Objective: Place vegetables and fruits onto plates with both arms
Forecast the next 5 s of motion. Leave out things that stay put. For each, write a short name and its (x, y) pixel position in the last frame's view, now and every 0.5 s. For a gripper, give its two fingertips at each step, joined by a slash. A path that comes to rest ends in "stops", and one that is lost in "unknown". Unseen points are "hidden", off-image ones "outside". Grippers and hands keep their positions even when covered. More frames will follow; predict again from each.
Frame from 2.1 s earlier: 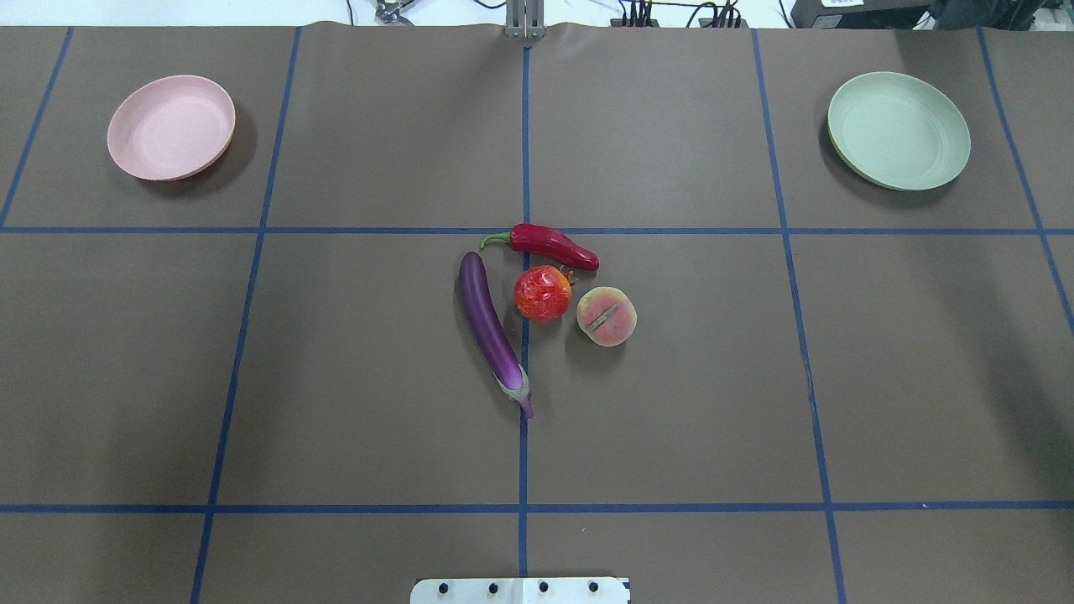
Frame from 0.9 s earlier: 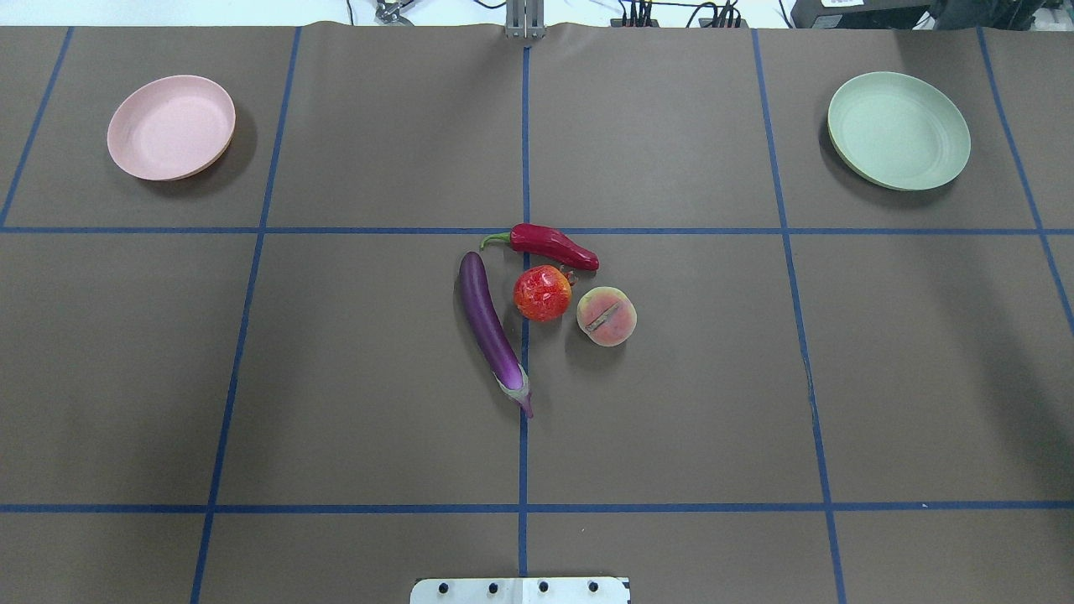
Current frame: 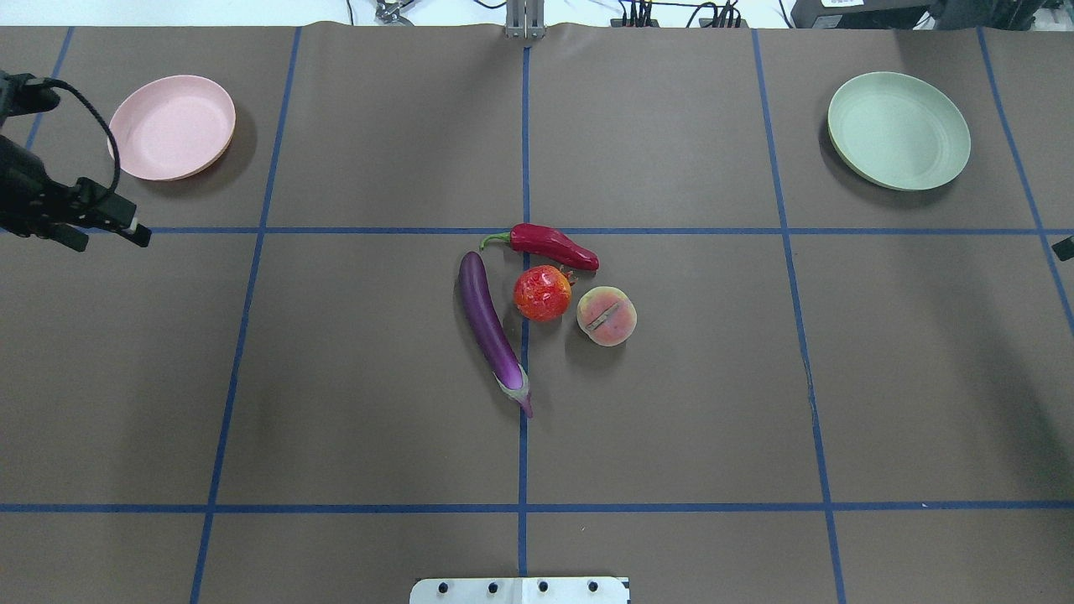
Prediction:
purple eggplant: (492, 332) (492, 332) (492, 332) (492, 332) (492, 333) (490, 331) (480, 305) (332, 216) (172, 138) (145, 111) (145, 111)
robot's left gripper: (89, 245)/(148, 242) (249, 265)/(310, 261) (356, 264)/(417, 263) (433, 275)/(493, 273) (442, 297)/(499, 293) (456, 303)/(489, 299) (444, 270)/(470, 264) (296, 180)/(323, 173) (146, 116)/(172, 111) (107, 83)/(132, 77) (92, 80)/(133, 69)
robot's right gripper: (1059, 253)/outside (1020, 271)/(1061, 256) (978, 280)/(1020, 270) (975, 292)/(1019, 284) (983, 304)/(1027, 298) (983, 305)/(1027, 298) (961, 280)/(1006, 275) (900, 232)/(949, 232) (878, 223)/(929, 223) (863, 227)/(915, 226) (797, 244)/(853, 244)

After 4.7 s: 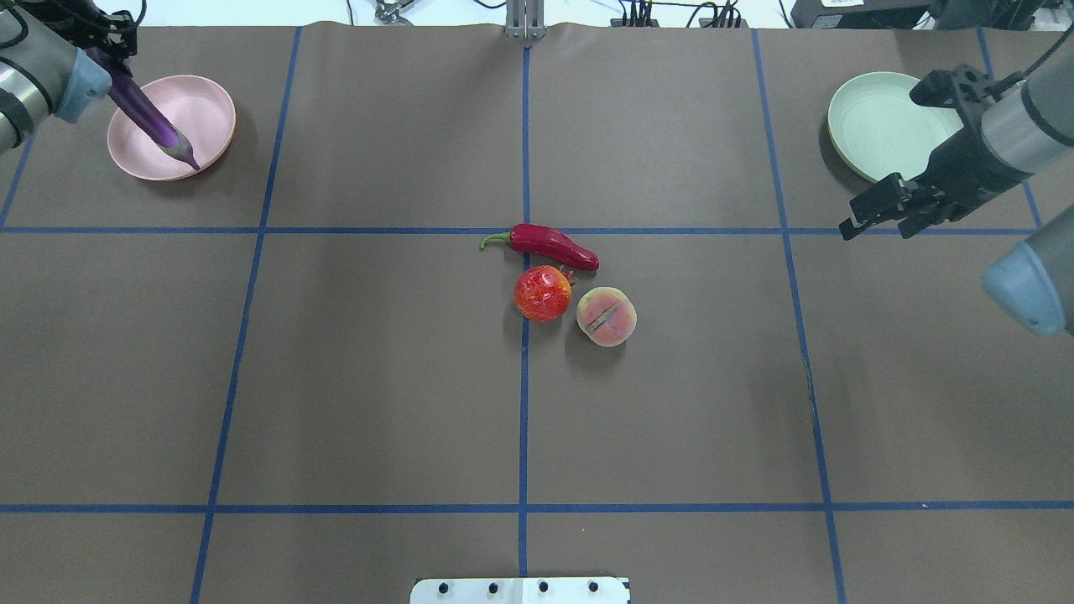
pink-yellow peach: (606, 315) (606, 315) (606, 315) (606, 315) (606, 315) (606, 315) (606, 315) (607, 314) (653, 254) (747, 163) (828, 89)
robot's left gripper: (102, 81)/(128, 74) (85, 76)/(142, 62) (110, 43)/(171, 26) (137, 38)/(198, 18) (149, 43)/(209, 22) (149, 45)/(209, 24) (148, 46)/(208, 26) (153, 45)/(212, 22) (239, 73)/(295, 42) (385, 147)/(431, 105) (474, 209)/(513, 163)
robot's right gripper: (845, 234)/(898, 232) (763, 253)/(821, 254) (668, 284)/(730, 291) (599, 306)/(660, 320) (585, 312)/(646, 325) (574, 311)/(634, 324) (576, 312)/(634, 325) (580, 313)/(633, 325) (619, 253)/(672, 270) (722, 155)/(774, 170) (799, 90)/(853, 99)

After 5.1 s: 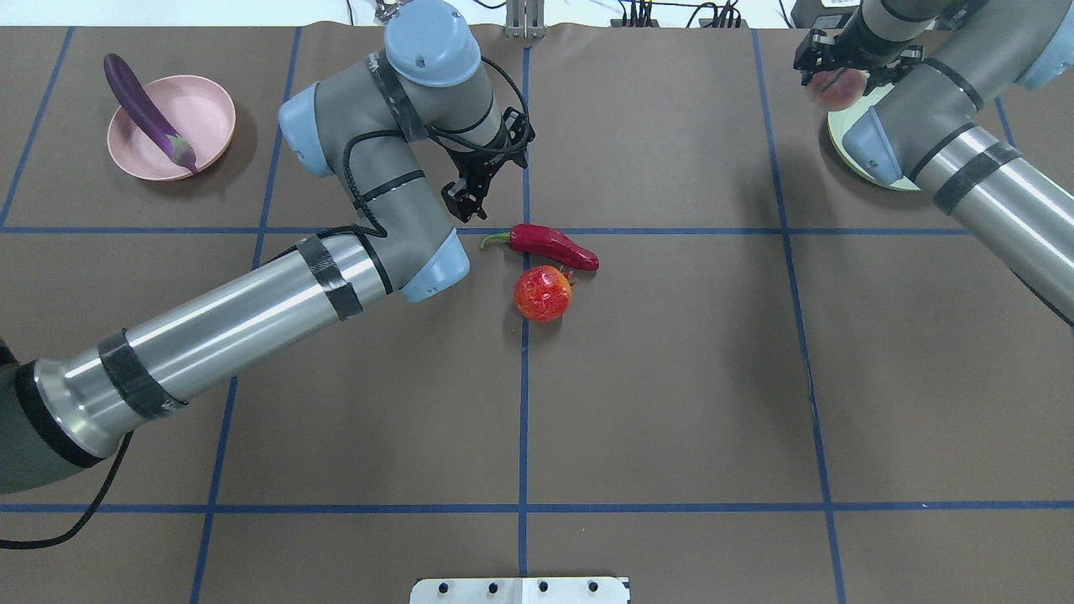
red chili pepper: (547, 245) (547, 245) (547, 245) (547, 245) (547, 246) (535, 180) (408, 82) (230, 41) (162, 50) (185, 74) (190, 86)
pink-yellow peach: (836, 82) (891, 70) (904, 75) (912, 83) (918, 89) stops
robot's left gripper: (479, 212)/(517, 167) (497, 234)/(532, 189) (504, 243)/(537, 199) (518, 260)/(550, 216) (528, 260)/(550, 228) (528, 186)/(540, 168) (412, 78)/(425, 60) (217, 45)/(235, 32) (144, 50)/(160, 38) (171, 73)/(187, 61) (174, 79)/(216, 47)
robot's right gripper: (807, 85)/(861, 93) (863, 72)/(919, 77) (879, 82)/(940, 86) (879, 82)/(942, 85) (880, 75)/(943, 79) (886, 62)/(948, 68) (881, 51)/(943, 59) (860, 70)/(919, 84) (840, 87)/(897, 105) (820, 102)/(878, 122) (708, 164)/(765, 195)

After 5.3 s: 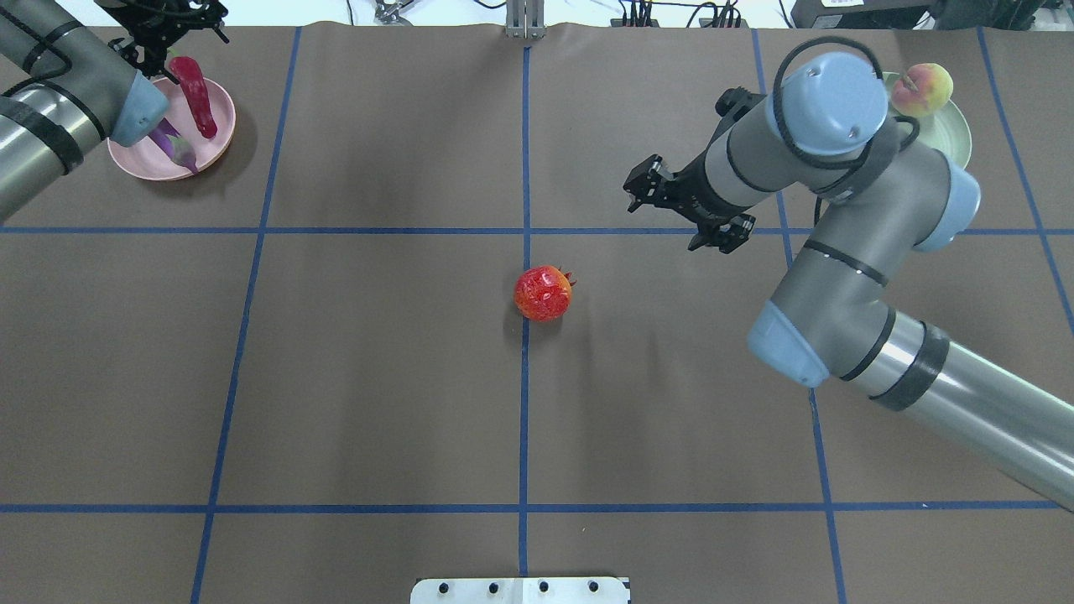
red pomegranate: (542, 294) (542, 294) (542, 294) (542, 294) (542, 294) (543, 295) (612, 237) (769, 124) (874, 99) (895, 108) (884, 110)
robot's left gripper: (177, 79)/(223, 42) (187, 86)/(232, 49) (198, 93)/(243, 55) (207, 93)/(250, 53) (211, 93)/(254, 52) (217, 96)/(259, 54) (235, 93)/(276, 49) (261, 108)/(305, 62) (270, 117)/(316, 71) (272, 120)/(319, 75) (216, 148)/(275, 113)
robot's right gripper: (636, 208)/(691, 242) (541, 241)/(589, 283) (530, 256)/(572, 302) (529, 263)/(571, 309) (526, 269)/(568, 314) (528, 277)/(563, 316) (580, 227)/(617, 263) (748, 106)/(793, 132) (873, 82)/(922, 95) (876, 96)/(935, 110) (897, 86)/(958, 99)

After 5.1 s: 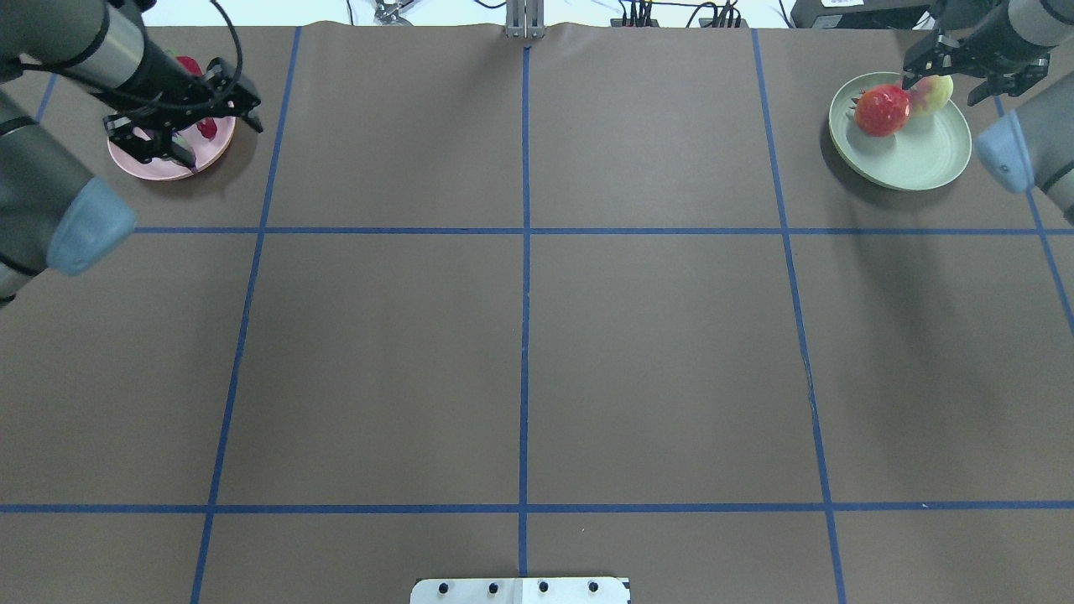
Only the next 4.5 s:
robot's left gripper: (198, 158)/(260, 126) (80, 214)/(151, 212) (6, 257)/(78, 264) outside/(48, 280) outside/(37, 278) outside/(36, 276) outside/(34, 278) outside/(3, 275) outside outside
robot's right gripper: (907, 90)/(967, 103) (1002, 147)/(1062, 153) outside outside outside outside outside outside outside outside

